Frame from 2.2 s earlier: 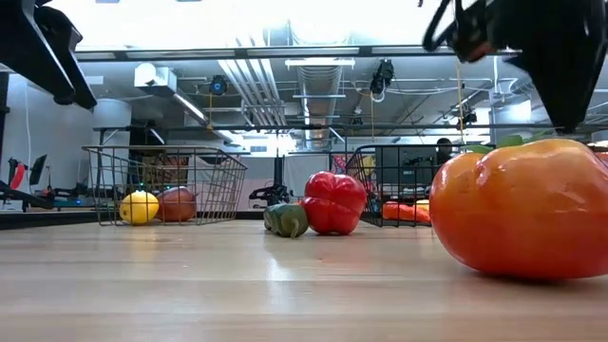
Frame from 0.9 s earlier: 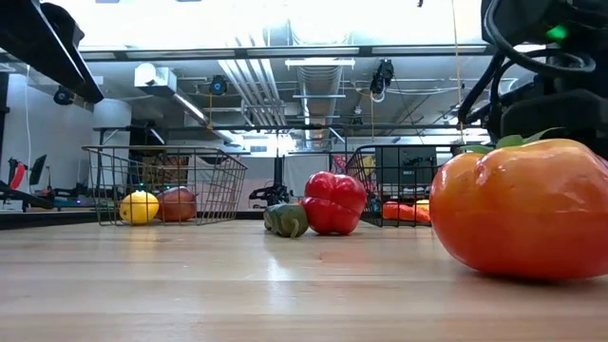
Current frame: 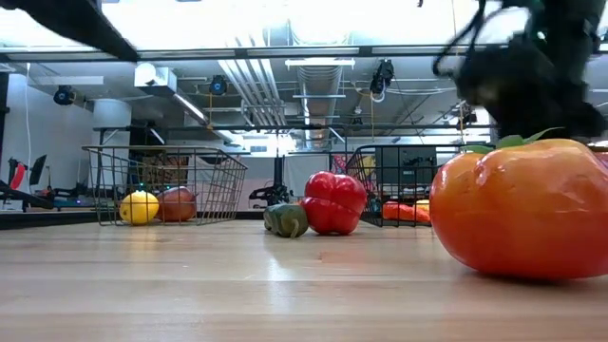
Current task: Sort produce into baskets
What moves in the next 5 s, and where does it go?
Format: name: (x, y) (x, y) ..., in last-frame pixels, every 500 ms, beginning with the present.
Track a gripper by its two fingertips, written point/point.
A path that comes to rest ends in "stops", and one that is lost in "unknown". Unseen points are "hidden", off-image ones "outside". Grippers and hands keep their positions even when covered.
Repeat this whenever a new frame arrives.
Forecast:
small red strawberry: hidden (361, 47) (304, 21) (254, 11) (230, 66) (206, 122) (183, 172) (165, 213) stops
robot's left gripper: (137, 58)/(119, 46) (132, 2)/outside outside outside outside outside outside outside outside outside outside
robot's right gripper: (508, 178)/(520, 183) (351, 33)/(356, 51) outside/(311, 3) (231, 4)/(241, 19) (203, 77)/(215, 83) (201, 115)/(213, 120) (194, 137)/(212, 141) (187, 125)/(207, 131) (187, 110)/(207, 114) (292, 78)/(302, 86) (422, 65)/(420, 77)

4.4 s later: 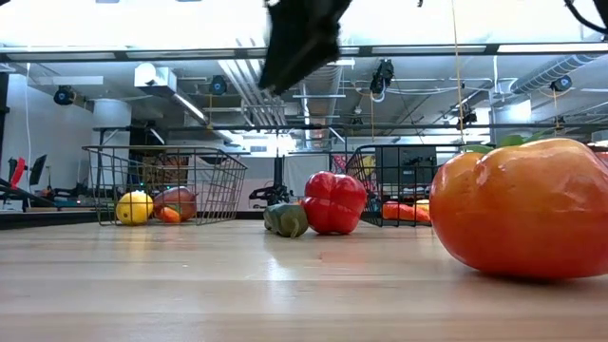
dark green cucumber: (286, 219) (286, 219) (286, 219) (286, 219) (286, 219) (276, 208) (264, 193) (260, 83) (258, 32) (261, 22) (270, 14)
robot's left gripper: outside outside (198, 44)/(168, 30) (259, 117)/(231, 130) (281, 193)/(254, 209) (279, 215)/(261, 228) (249, 214)/(241, 216) (252, 107)/(246, 104) (249, 43)/(245, 36) (262, 44)/(258, 36) (265, 51)/(255, 32)
robot's right gripper: (265, 86)/(276, 93) (405, 72)/(406, 81) (435, 6)/(433, 27) outside/(423, 6) outside/(425, 15) outside/(426, 14) (409, 12)/(415, 30) (349, 22)/(354, 43) outside/(302, 10) outside outside

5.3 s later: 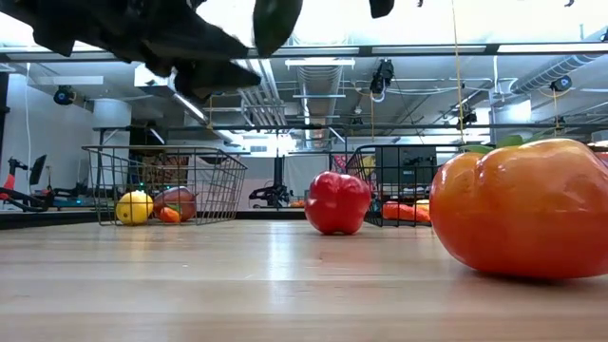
dark green cucumber: (279, 2) (352, 50) (364, 93) (376, 136) (388, 179) (394, 184) (401, 187) (399, 192) (391, 203) (382, 214) (382, 214)
robot's left gripper: (257, 80)/(244, 55) (235, 106)/(226, 80) (235, 105)/(226, 79) (235, 105)/(226, 80) (235, 106)/(226, 80) (235, 106)/(226, 80) (235, 107)/(226, 81) (234, 107)/(226, 82) (234, 108)/(225, 83) (232, 112)/(223, 87) (231, 108)/(222, 82)
robot's right gripper: outside (340, 36)/(350, 40) (363, 103)/(373, 105) (374, 144)/(385, 146) (377, 173)/(388, 174) (381, 178)/(392, 180) (390, 181)/(401, 182) (389, 182)/(401, 183) (392, 187)/(408, 188) (392, 179)/(407, 180) (379, 111)/(392, 116)

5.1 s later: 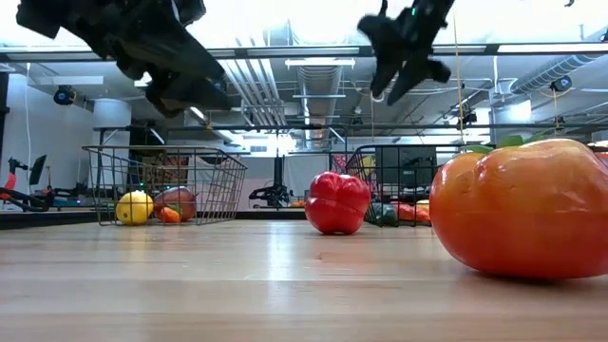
orange-red tomato: (528, 209) (528, 209) (528, 209) (528, 209) (522, 210) (511, 209) (508, 206) (507, 204) (496, 206) (485, 209) (428, 162)
robot's left gripper: (229, 103)/(219, 76) (172, 86)/(139, 59) (192, 56)/(158, 21) (228, 90)/(196, 61) (263, 93)/(235, 72) (265, 103)/(240, 85) (268, 110)/(243, 94) (268, 110)/(244, 94) (268, 110)/(244, 94) (269, 110)/(244, 94) (233, 13)/outside
robot's right gripper: (376, 96)/(389, 103) (408, 60)/(409, 74) (545, 90)/(501, 108) (579, 110)/(515, 134) (572, 192)/(516, 182) (552, 220)/(514, 203) (542, 216)/(504, 200) (561, 232)/(511, 209) (542, 229)/(496, 205) (513, 224)/(478, 201) (467, 174)/(445, 169)

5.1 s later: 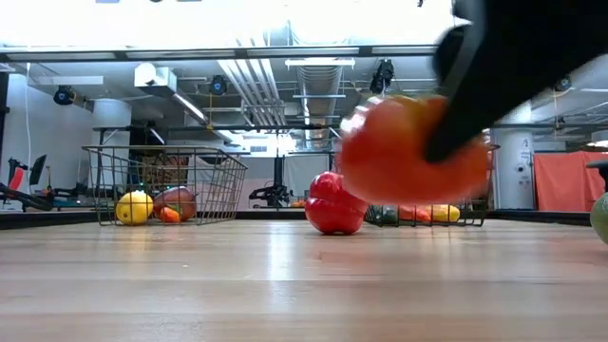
orange-red tomato: (414, 150) (250, 88) (247, 77) (244, 68) (244, 67) (245, 65) (246, 59) (246, 50) (235, 41) (200, 81) (177, 105)
robot's left gripper: outside outside (170, 30)/outside (190, 60)/outside (203, 83)/(202, 15) (232, 92)/(237, 27) (234, 81)/(237, 26) (235, 73)/(238, 19) (229, 61)/(232, 12) (188, 85)/(204, 66) (167, 101)/(182, 94)
robot's right gripper: (427, 157)/(415, 156) (250, 91)/(268, 97) (243, 85)/(261, 83) (244, 75)/(261, 68) (245, 76)/(261, 68) (245, 76)/(261, 68) (245, 74)/(262, 66) (247, 63)/(267, 57) (267, 64)/(285, 59) (278, 73)/(294, 68) (279, 73)/(295, 67)

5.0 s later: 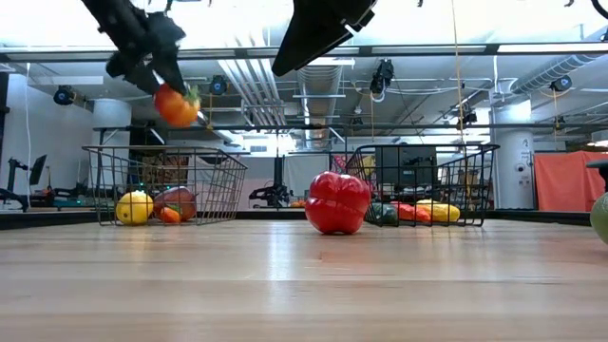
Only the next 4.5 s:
orange-red tomato: (177, 105) (187, 143) (190, 168) (190, 176) (192, 181) (193, 188) (192, 199) (190, 200) (190, 202) (194, 204)
dark red mango: (175, 204) (175, 204) (175, 204) (172, 205) (171, 205) (169, 204) (166, 203) (163, 203) stops
robot's left gripper: (167, 101)/(182, 94) (182, 137)/(191, 132) (187, 163)/(193, 157) (188, 174)/(194, 164) (190, 179)/(196, 168) (192, 179)/(199, 170) (187, 179)/(195, 176) (178, 175)/(186, 178) (172, 171)/(181, 178) (191, 129)/(203, 119)
robot's right gripper: (279, 73)/(295, 67) (282, 76)/(298, 70) (284, 78)/(300, 72) (284, 78)/(300, 71) (284, 78)/(300, 71) (284, 77)/(300, 72) (284, 77)/(300, 72) (284, 77)/(300, 72) (284, 77)/(300, 72) (300, 79)/(314, 74)

